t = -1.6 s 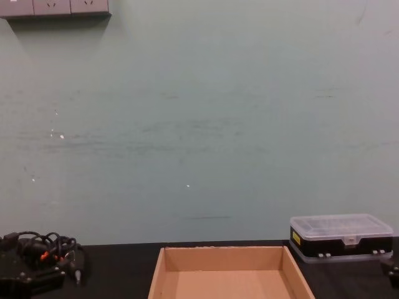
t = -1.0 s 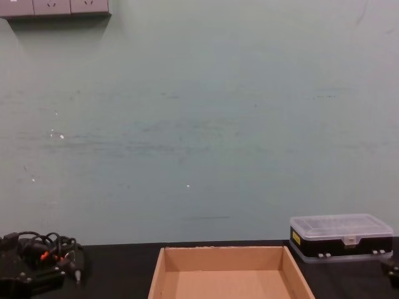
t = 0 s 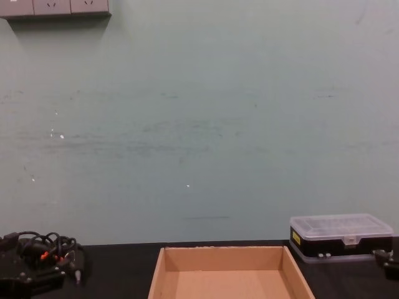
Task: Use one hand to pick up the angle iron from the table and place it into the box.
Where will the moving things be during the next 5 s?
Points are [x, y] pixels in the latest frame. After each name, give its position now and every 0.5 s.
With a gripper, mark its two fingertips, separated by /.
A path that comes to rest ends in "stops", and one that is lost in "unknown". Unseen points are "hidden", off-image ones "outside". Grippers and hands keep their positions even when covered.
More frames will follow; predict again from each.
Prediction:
robot's right gripper: [382, 258]/outside [358, 276]/[390, 242] outside outside outside outside outside outside outside outside outside/[279, 298]

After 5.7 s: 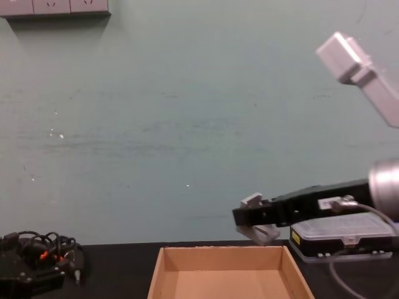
grey metal angle bracket: [257, 221] [240, 243] [226, 265] [230, 281] [232, 287] stops
robot's right gripper: [240, 217]/[257, 209] [210, 233]/[227, 226] [206, 261]/[223, 254] [210, 280]/[227, 272] [204, 281]/[230, 269] [199, 277]/[234, 261] [207, 237]/[238, 221] outside/[284, 282] outside outside outside

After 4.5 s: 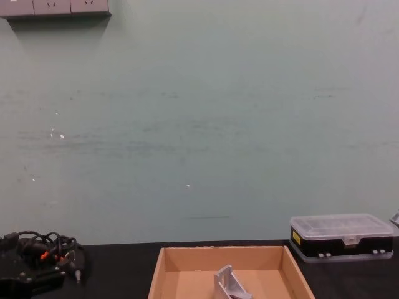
grey metal angle bracket: hidden hidden hidden hidden hidden [282, 282] [254, 263] [251, 281] [252, 286] [253, 291] [254, 295]
robot's right gripper: outside outside outside outside outside [264, 298]/[271, 276] [236, 267]/[249, 253] [232, 285]/[246, 273] [232, 288]/[245, 275] [227, 291]/[250, 271] [226, 292]/[252, 270]

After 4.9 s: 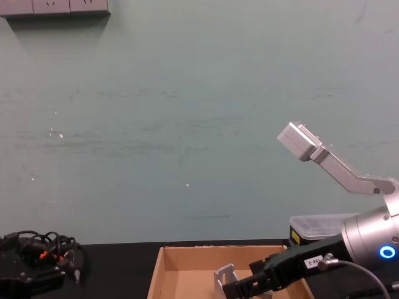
robot's right gripper: [226, 292]/[252, 270] [227, 269]/[253, 248] outside/[219, 279] outside outside outside outside outside outside outside outside

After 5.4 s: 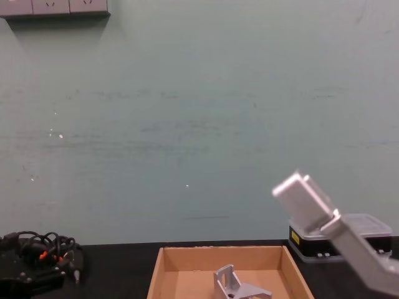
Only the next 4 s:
grey metal angle bracket: hidden [206, 268] [202, 241] [190, 263] [190, 280] [195, 295] [211, 298] stops
robot's right gripper: outside [187, 291]/[203, 271] [185, 248]/[200, 237] [169, 272]/[187, 261] [171, 286]/[188, 274] [168, 286]/[190, 272] [164, 288]/[194, 269] [164, 263]/[195, 244] [222, 248]/[255, 228]

